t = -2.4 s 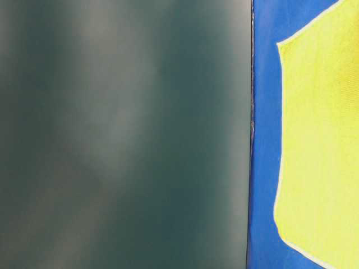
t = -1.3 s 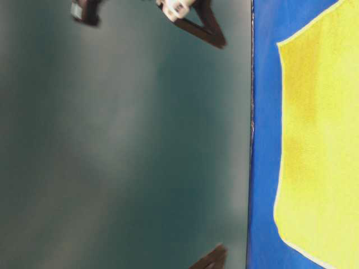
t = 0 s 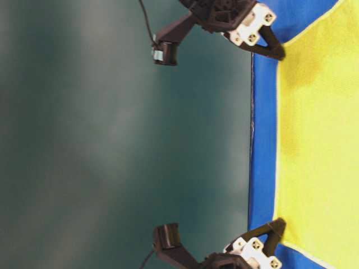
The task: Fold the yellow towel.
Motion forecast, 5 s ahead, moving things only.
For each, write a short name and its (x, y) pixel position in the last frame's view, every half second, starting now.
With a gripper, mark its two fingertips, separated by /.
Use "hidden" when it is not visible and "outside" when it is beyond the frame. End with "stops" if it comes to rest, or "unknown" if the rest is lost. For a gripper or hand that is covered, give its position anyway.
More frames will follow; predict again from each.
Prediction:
yellow towel: (326, 137) (314, 137) (321, 136) (339, 134) (343, 134) (344, 134) (344, 134) (344, 134) (344, 134) (342, 136) (292, 123)
robot's left gripper: (278, 219)/(281, 217) (246, 210)/(249, 208) (271, 225)/(274, 226) (328, 254)/(333, 258) (343, 252)/(353, 259) (315, 242)/(348, 268) (263, 223)/(287, 237) (306, 231)/(333, 239) (315, 238)/(330, 242) (314, 235)/(319, 237) (216, 216)/(218, 217)
robot's right gripper: (286, 59)/(279, 55) (259, 58)/(253, 54) (264, 39)/(258, 38) outside/(304, 1) outside/(325, 1) outside/(321, 5) (289, 23)/(273, 23) (331, 27)/(310, 23) (343, 21)/(325, 18) (331, 17)/(322, 16) (216, 11)/(214, 11)

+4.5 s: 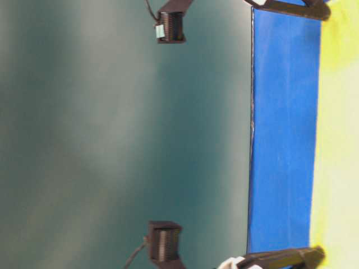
yellow towel: (342, 136) (292, 123) (266, 122) (234, 123) (247, 85) (261, 46) (277, 20) (303, 56) (323, 83) (325, 91) (324, 101)
robot's left gripper: (314, 235)/(319, 237) (215, 216)/(218, 217) (183, 214)/(184, 215) (156, 176)/(157, 179) (163, 74)/(167, 75) (173, 44)/(177, 44) outside (315, 44)/(323, 43) (343, 88)/(352, 88) (354, 113)/outside (289, 124)/(334, 136)
robot's right gripper: (331, 17)/(322, 16) (216, 11)/(213, 10) (196, 11)/(194, 11) (168, 59)/(168, 53) (159, 110)/(158, 104) (161, 107)/(159, 101) (169, 49)/(168, 43) (207, 92)/(204, 86) (225, 118)/(222, 112) (247, 120)/(238, 106) (225, 115)/(216, 99)

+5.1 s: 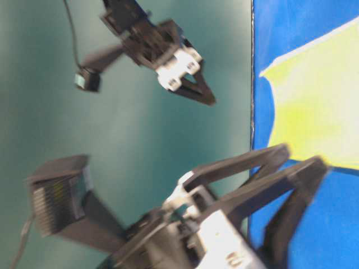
yellow towel: (324, 104) (324, 104) (324, 104) (324, 104) (324, 104) (324, 103) (325, 102) (325, 101) (313, 99) (308, 96) (317, 92)
robot's left gripper: (270, 134)/(310, 149) (187, 190)/(201, 211) (144, 248)/outside (155, 224)/(157, 236) (203, 174)/(212, 162) (248, 163)/(261, 145) (266, 152)/(274, 142) (270, 148)/(273, 144) (235, 145)/(237, 142) (231, 140)/(234, 137) (265, 146)/(269, 145)
robot's right gripper: (212, 108)/(204, 92) (146, 29)/(147, 26) outside (145, 9)/(150, 10) (217, 60)/(210, 47) (278, 81)/(266, 67) (286, 73)/(275, 58) (286, 68)/(282, 62) (250, 71)/(247, 65) (249, 65)/(246, 59) (265, 42)/(260, 39)

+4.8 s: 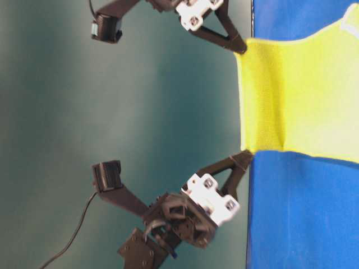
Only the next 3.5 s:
yellow towel: (310, 94) (329, 89) (335, 89) stops
robot's left gripper: (243, 147)/(246, 145) (316, 147)/(322, 147) outside (335, 135)/outside (226, 176)/(236, 183) (146, 265)/outside outside outside
robot's right gripper: (249, 51)/(245, 46) (298, 31)/(291, 30) (347, 23)/(336, 24) (358, 29)/(330, 32) (225, 13)/(218, 19) outside outside outside

